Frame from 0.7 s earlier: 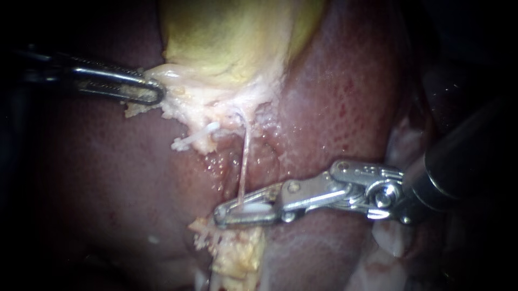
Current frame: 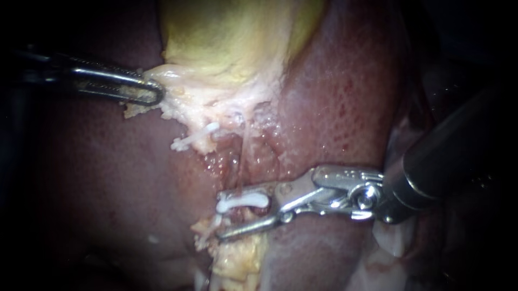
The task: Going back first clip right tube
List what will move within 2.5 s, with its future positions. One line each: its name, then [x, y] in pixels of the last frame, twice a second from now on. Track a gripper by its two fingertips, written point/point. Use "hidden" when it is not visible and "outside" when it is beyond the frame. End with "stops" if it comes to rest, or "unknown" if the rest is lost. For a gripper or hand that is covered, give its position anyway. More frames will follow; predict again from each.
white surgical clip: [243, 201] [245, 200] [248, 198] [251, 197] [257, 197] [260, 198]
yellow-green gallbladder: [233, 57] [233, 57] [232, 57] [233, 58] [241, 58] [244, 58]
left gripper: [163, 92]/[159, 99] [162, 93]/[159, 100] [161, 94]/[158, 101] [163, 95]/[160, 102] [181, 97]/[177, 104] [201, 103]/[197, 111]
right gripper: [219, 196]/[219, 238] [244, 179]/[243, 224] [270, 163]/[268, 210] [293, 148]/[291, 197] [305, 140]/[304, 191] [307, 141]/[305, 192]

